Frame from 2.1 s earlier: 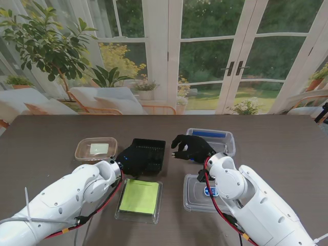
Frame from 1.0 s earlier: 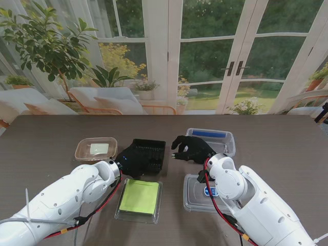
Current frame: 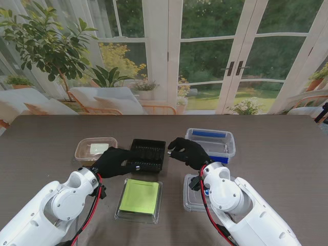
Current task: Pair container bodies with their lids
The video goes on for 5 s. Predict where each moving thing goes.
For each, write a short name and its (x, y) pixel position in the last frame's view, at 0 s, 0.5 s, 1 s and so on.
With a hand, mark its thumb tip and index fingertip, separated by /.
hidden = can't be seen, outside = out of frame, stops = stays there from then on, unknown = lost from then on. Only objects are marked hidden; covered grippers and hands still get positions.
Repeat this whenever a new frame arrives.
left hand: (139, 168)/(140, 155) (130, 176)/(131, 167) (122, 184)/(121, 176) (126, 188)/(122, 180) (128, 192)/(122, 183) (130, 194)/(125, 186) (131, 194)/(126, 187) (131, 196)/(126, 187) (132, 196)/(126, 187) (132, 195)/(127, 186) (133, 194)/(128, 185)
right hand: (168, 153)/(169, 148) (160, 163)/(163, 155) (157, 176)/(160, 168) (155, 184)/(159, 176) (152, 188)/(156, 181) (150, 189)/(153, 183) (148, 189)/(152, 184) (148, 190)/(151, 185) (145, 190)/(146, 186) stops

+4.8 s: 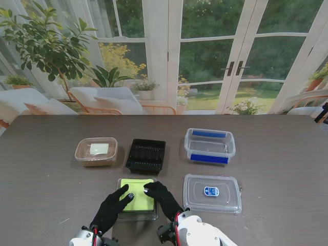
clear lid with green label: (137, 198) (138, 196) (139, 191) (140, 183) (142, 175) (142, 168) (142, 160) (142, 155) (145, 152) stops
left hand: (133, 195)/(128, 186) (133, 193)/(128, 184) (134, 189)/(129, 179) (134, 181)/(130, 172) (136, 171)/(131, 163) (137, 162)/(133, 156) (138, 154)/(133, 149) (139, 146)/(135, 142) (142, 141)/(138, 138) stops
right hand: (144, 191)/(144, 186) (145, 189)/(145, 183) (146, 184)/(145, 178) (147, 177)/(146, 172) (147, 169)/(147, 163) (147, 160)/(147, 155) (147, 150)/(147, 147) (148, 144)/(148, 142) (151, 141)/(153, 139) stops

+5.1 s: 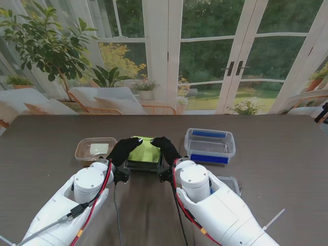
left hand: (142, 139)/(137, 138) (142, 140)/(137, 138) (142, 140)/(137, 139) (141, 140)/(136, 138) (140, 140)/(136, 139) (138, 139)/(133, 137) (132, 139)/(127, 137) (125, 146)/(119, 145) (126, 150)/(121, 152) (131, 154)/(125, 155) (133, 155)/(127, 156)
right hand: (150, 141)/(154, 139) (151, 141)/(154, 139) (151, 140)/(154, 138) (151, 140)/(154, 138) (152, 140)/(155, 137) (153, 139)/(156, 136) (154, 138)/(158, 136) (154, 140)/(158, 140) (155, 141)/(159, 142) (157, 147)/(163, 147) (157, 150)/(163, 150)

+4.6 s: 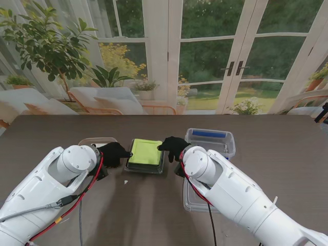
right hand: (158, 148)/(163, 148) (157, 151)/(163, 151) (156, 152)/(162, 153) (155, 150)/(161, 152) (154, 149)/(160, 151) (155, 151)/(162, 151) (155, 150)/(162, 151) (154, 149)/(161, 150) (155, 150)/(162, 151) (156, 152)/(162, 153) (155, 154)/(162, 154)

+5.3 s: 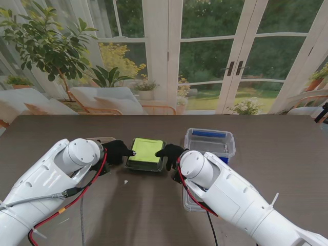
left hand: (136, 153)/(128, 155) (136, 153)/(128, 155) (133, 151)/(126, 153) (136, 140)/(130, 144) (142, 137)/(138, 143) (143, 139)/(139, 145) (142, 141)/(139, 147) (141, 143)/(138, 149) (140, 143)/(137, 149) (139, 139)/(136, 145) (139, 138)/(135, 143)
right hand: (155, 154)/(162, 155) (156, 156)/(162, 156) (156, 153)/(162, 154) (154, 146)/(159, 150) (151, 143)/(155, 148) (149, 145)/(153, 150) (148, 146)/(151, 152) (148, 147)/(151, 152) (148, 145)/(151, 150) (149, 142)/(151, 147) (150, 140)/(152, 143)

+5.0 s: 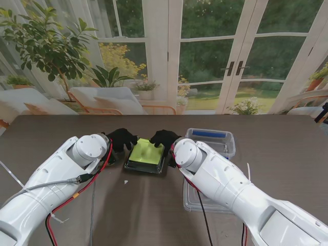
left hand: (139, 138)/(135, 143) (140, 139)/(136, 145) (140, 140)/(137, 145) (136, 140)/(132, 145) (136, 142)/(132, 148) (136, 145)/(131, 150) (136, 153)/(131, 156) (136, 157)/(131, 160) (136, 159)/(131, 163) stops
right hand: (150, 140)/(152, 143) (149, 140)/(151, 143) (149, 140)/(151, 144) (149, 139)/(151, 142) (161, 145)/(163, 144) (174, 150)/(175, 146) (193, 164)/(192, 158) (202, 179)/(201, 169) (205, 185)/(204, 172) (206, 189)/(205, 173) (206, 191)/(204, 173)

